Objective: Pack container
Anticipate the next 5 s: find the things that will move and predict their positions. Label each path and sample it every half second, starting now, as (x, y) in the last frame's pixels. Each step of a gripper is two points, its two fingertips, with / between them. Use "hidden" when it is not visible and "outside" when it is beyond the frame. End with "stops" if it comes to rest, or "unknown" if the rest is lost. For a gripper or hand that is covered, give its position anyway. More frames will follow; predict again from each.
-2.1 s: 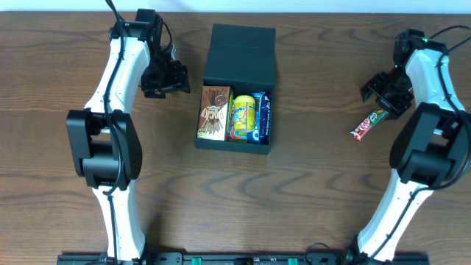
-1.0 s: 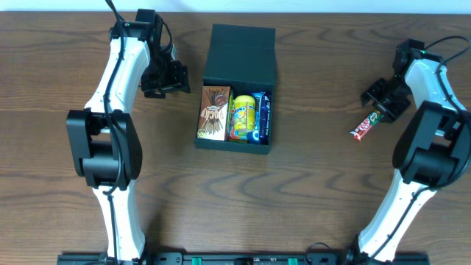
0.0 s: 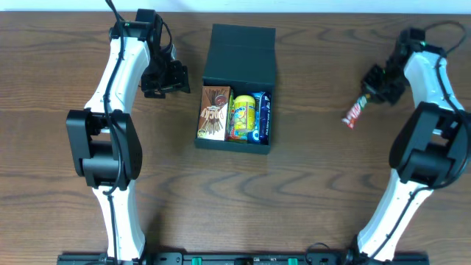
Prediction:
red and green candy bar: (356, 110) (288, 82) (263, 110) (258, 115) (258, 115) (258, 116) (258, 116) (259, 116) (260, 117) (259, 115) (258, 113)
left gripper: (187, 91)/(161, 96) (187, 92)/(161, 97) (188, 92)/(161, 98) (188, 92)/(161, 98) (188, 91)/(161, 97) (188, 89)/(162, 94) (188, 88)/(162, 93) (188, 88)/(162, 93) (188, 88)/(162, 93) (187, 85)/(165, 89) (187, 77)/(172, 81)
right gripper: (364, 92)/(371, 98) (287, 63)/(294, 65) (256, 89)/(264, 91) (252, 91)/(263, 94) (251, 89)/(267, 93) (264, 93)/(273, 96) (264, 107)/(268, 109) (260, 116)/(264, 117) (258, 117)/(261, 118) (255, 94)/(259, 96) (263, 76)/(267, 78)

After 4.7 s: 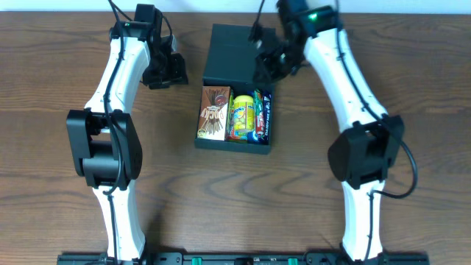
dark green box with hinged lid: (237, 90) (237, 90) (237, 90) (237, 90) (238, 90) (238, 87) (238, 79) (238, 79) (238, 79) (237, 86) (231, 129)
left gripper: (185, 82)/(166, 87) (189, 73)/(176, 77) (192, 64)/(185, 68) (198, 62)/(195, 66) (205, 64)/(202, 68) (205, 62)/(202, 65) (208, 57)/(207, 60) (205, 48)/(204, 54) (202, 43)/(201, 50) (202, 48)/(202, 52) (201, 60)/(201, 62)
right gripper: (255, 79)/(259, 82) (269, 73)/(272, 76) (283, 67)/(285, 70) (284, 69)/(286, 72) (277, 74)/(278, 77) (275, 69)/(275, 73) (275, 63)/(275, 67) (276, 59)/(276, 63) (278, 58)/(278, 61) (278, 62)/(278, 65) (272, 65)/(272, 68)

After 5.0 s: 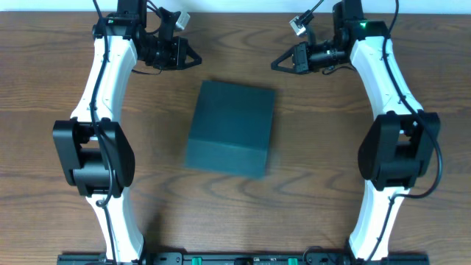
dark green box with hinged lid: (231, 129) (232, 126) (232, 125) (232, 124) (232, 124) (232, 124) (233, 119) stops
left gripper: (201, 60)/(201, 62) (192, 74)/(191, 77) (213, 95)/(211, 97) (230, 114)/(227, 116) (236, 124)/(233, 127) (236, 125)/(233, 127) (236, 125)/(233, 127) (236, 126)/(233, 128) (236, 128)/(232, 131) (235, 131)/(231, 133) (219, 141)/(207, 154)
right gripper: (272, 65)/(272, 68) (287, 68)/(287, 71) (293, 104)/(294, 108) (292, 142)/(293, 145) (261, 177)/(261, 180) (258, 161)/(258, 164) (264, 155)/(265, 158) (260, 157)/(260, 161) (256, 155)/(256, 160) (253, 156)/(253, 160) (269, 174)/(277, 196)

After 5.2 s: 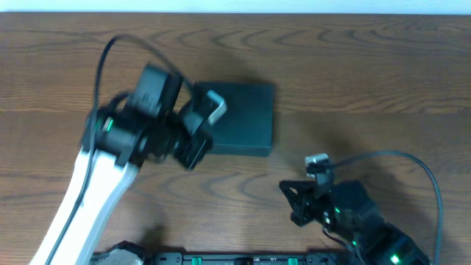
left gripper: (208, 147)/(191, 168) (208, 203)/(194, 222) (209, 203)/(194, 222) (166, 173)/(160, 209) (156, 169)/(158, 205) (159, 167)/(162, 202) stops
right gripper: (280, 183)/(293, 217) (272, 200)/(288, 230) (272, 200)/(288, 230) (272, 200)/(288, 230) (272, 200)/(288, 230) (272, 200)/(288, 230) (272, 200)/(288, 230) (272, 200)/(288, 230) (282, 193)/(294, 225) (291, 185)/(299, 218) (296, 179)/(301, 213)

